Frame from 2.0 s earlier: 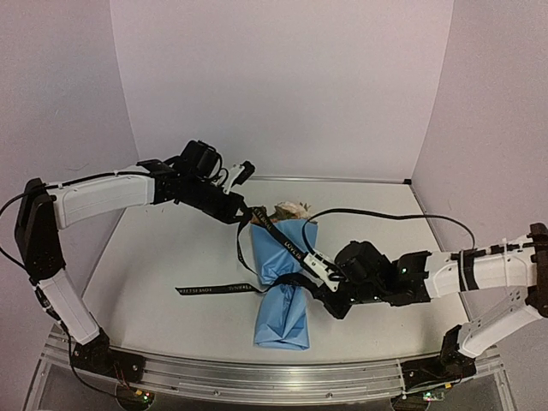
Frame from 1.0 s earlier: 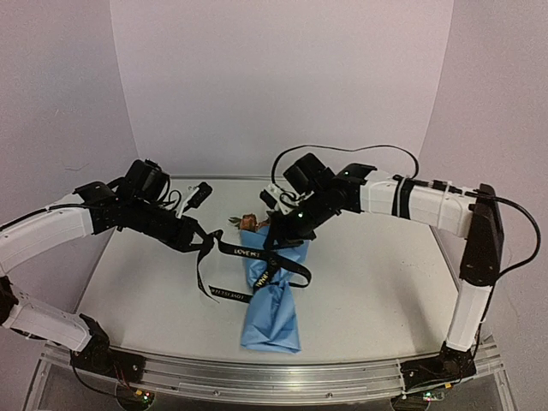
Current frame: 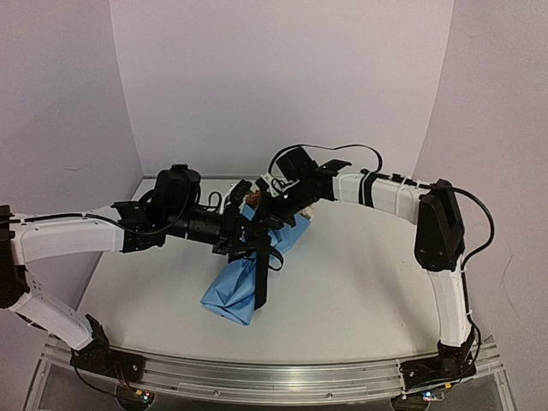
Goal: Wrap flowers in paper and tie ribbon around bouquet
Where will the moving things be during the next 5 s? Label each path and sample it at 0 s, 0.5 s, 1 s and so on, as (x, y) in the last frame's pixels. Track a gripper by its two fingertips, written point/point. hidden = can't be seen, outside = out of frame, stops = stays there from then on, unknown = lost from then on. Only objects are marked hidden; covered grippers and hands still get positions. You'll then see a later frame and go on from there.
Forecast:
blue paper-wrapped bouquet: (255, 255) (257, 255) (266, 259) (276, 265) (271, 258) (263, 255) (258, 253) stops
black printed ribbon: (259, 259) (266, 270) (274, 272) (268, 282) (259, 272) (250, 270) (245, 269) (245, 269) (245, 267) (253, 268) (259, 262)
left gripper: (267, 237)/(265, 246) (290, 265)/(286, 270) (292, 262)/(288, 268) (288, 264)/(284, 269) (237, 262)/(235, 266) (233, 258)/(230, 264) (232, 258)/(228, 264) (230, 255)/(225, 265) (233, 248)/(231, 252) (263, 233)/(261, 238) (266, 215)/(263, 220)
right gripper: (250, 229)/(255, 233) (257, 238)/(262, 241) (266, 237)/(271, 240) (273, 242)/(278, 245) (256, 229)/(261, 230) (254, 232)/(260, 234) (253, 235)/(259, 236) (253, 235)/(259, 236) (254, 235)/(259, 237) (258, 237)/(263, 240) (260, 239)/(265, 242)

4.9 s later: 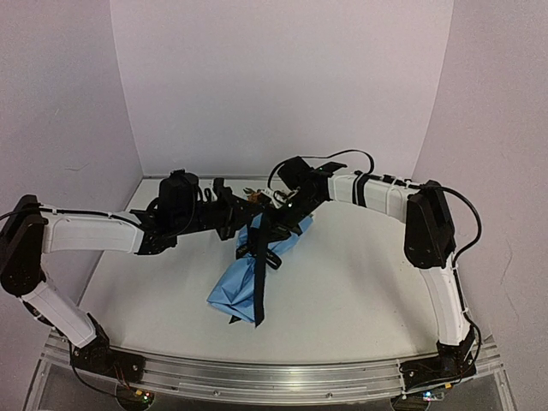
blue paper-wrapped bouquet: (258, 253) (258, 254) (260, 254) (264, 256) (266, 257) (267, 257) (268, 258) (280, 264) (287, 268) stops
black printed ribbon: (258, 262) (264, 263) (268, 269) (273, 274) (272, 277) (270, 281) (269, 283) (276, 289) (280, 291) stops
left gripper: (267, 211)/(265, 216) (262, 232)/(259, 237) (254, 252)/(251, 256) (265, 250)/(262, 256) (265, 246)/(263, 253) (259, 245)/(256, 251) (249, 239)/(251, 249) (255, 233)/(260, 249) (275, 241)/(277, 258) (281, 245)/(283, 263) (281, 251)/(283, 269)
right gripper: (259, 237)/(265, 241) (260, 244)/(266, 247) (261, 241)/(266, 243) (262, 241)/(267, 244) (261, 244)/(267, 247) (260, 246)/(266, 249) (264, 249)/(270, 252) (276, 253)/(282, 257) (285, 259)/(291, 263) (292, 262)/(298, 265) (286, 256)/(292, 258)

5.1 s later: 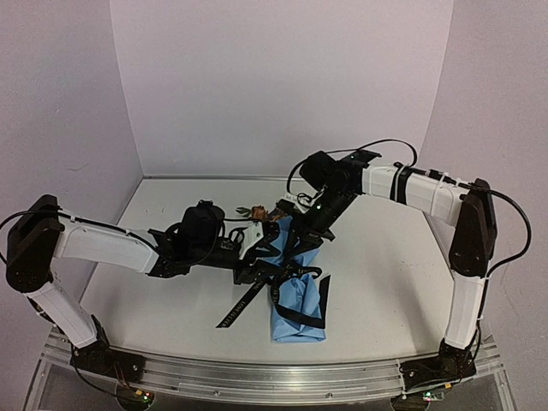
left gripper: (281, 253)/(283, 271) (283, 254)/(284, 266) (283, 259)/(283, 265) (278, 252)/(277, 255) (272, 252)/(271, 255) (267, 251)/(266, 255) (261, 254)/(260, 258) (252, 260)/(254, 265) (243, 266)/(247, 273) (264, 264)/(262, 272) (286, 261)/(279, 271)
right gripper: (284, 254)/(290, 256) (279, 250)/(285, 252) (290, 261)/(298, 265) (297, 298)/(303, 301) (295, 313)/(301, 317) (296, 310)/(302, 314) (300, 297)/(305, 302) (303, 289)/(307, 294) (305, 281)/(309, 286) (305, 278)/(308, 284) (304, 276)/(307, 282)

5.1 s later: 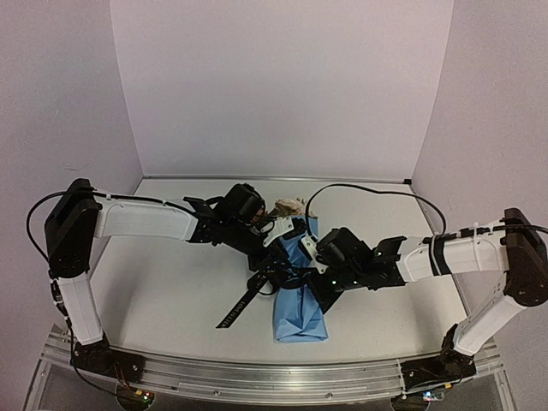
blue paper-wrapped bouquet: (290, 269) (289, 268) (289, 267) (289, 267) (287, 265) (284, 262) (281, 259) stops
left gripper: (289, 261)/(281, 271) (289, 265)/(282, 273) (289, 266)/(284, 272) (289, 255)/(286, 259) (288, 263)/(283, 267) (286, 265)/(280, 270) (284, 262)/(278, 267) (279, 251)/(275, 256) (273, 236)/(270, 241) (280, 255)/(273, 264) (277, 258)/(272, 264)
right gripper: (304, 276)/(307, 282) (303, 273)/(306, 280) (301, 271)/(305, 278) (295, 271)/(299, 278) (290, 268)/(294, 274) (286, 265)/(289, 271) (282, 262)/(285, 269) (279, 260)/(283, 268) stops

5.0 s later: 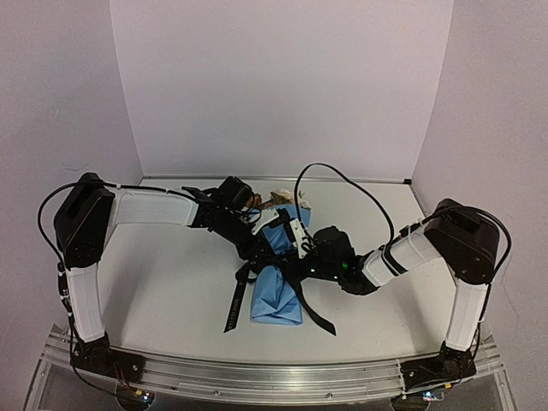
black printed ribbon: (271, 283) (271, 283) (271, 283) (271, 282) (272, 279) (273, 277) (274, 273) stops
left gripper: (277, 258)/(272, 264) (277, 257)/(271, 263) (277, 256)/(272, 262) (278, 255)/(273, 260) (278, 253)/(274, 258) (281, 248)/(276, 255) (281, 241)/(278, 247) (282, 232)/(278, 239) (279, 228)/(276, 235) (271, 231)/(267, 238) (268, 239)/(264, 244)
right gripper: (277, 259)/(281, 267) (277, 259)/(281, 266) (277, 257)/(281, 265) (277, 256)/(281, 264) (281, 254)/(284, 262) (289, 255)/(292, 263) (300, 253)/(303, 266) (305, 263)/(308, 277) (298, 280)/(302, 289) (298, 283)/(302, 291) (293, 275)/(297, 282)

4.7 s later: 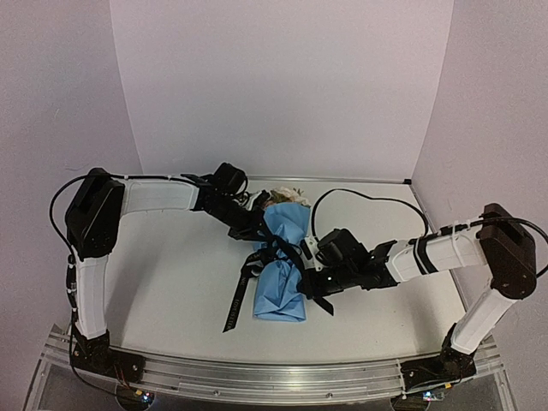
blue paper-wrapped bouquet: (280, 253) (278, 254) (277, 255) (278, 259) (276, 274) (278, 269) (280, 264) stops
black printed ribbon: (273, 269) (273, 273) (273, 276) (272, 278) (266, 284) (266, 283) (268, 280) (268, 280) (269, 279) (271, 279) (275, 280)
left gripper: (268, 233)/(265, 239) (268, 241)/(264, 246) (268, 247)/(264, 252) (269, 249)/(265, 253) (271, 254)/(266, 259) (283, 249)/(279, 253) (282, 246)/(280, 250) (284, 241)/(281, 245) (286, 235)/(283, 239) (288, 231)/(286, 235) (290, 229)/(288, 234)
right gripper: (297, 284)/(301, 291) (291, 270)/(295, 278) (288, 260)/(291, 269) (289, 267)/(292, 277) (287, 284)/(290, 294) (289, 279)/(293, 289) (293, 275)/(297, 285) (290, 274)/(294, 282) (286, 272)/(291, 280) (279, 268)/(283, 277) (271, 262)/(276, 274)

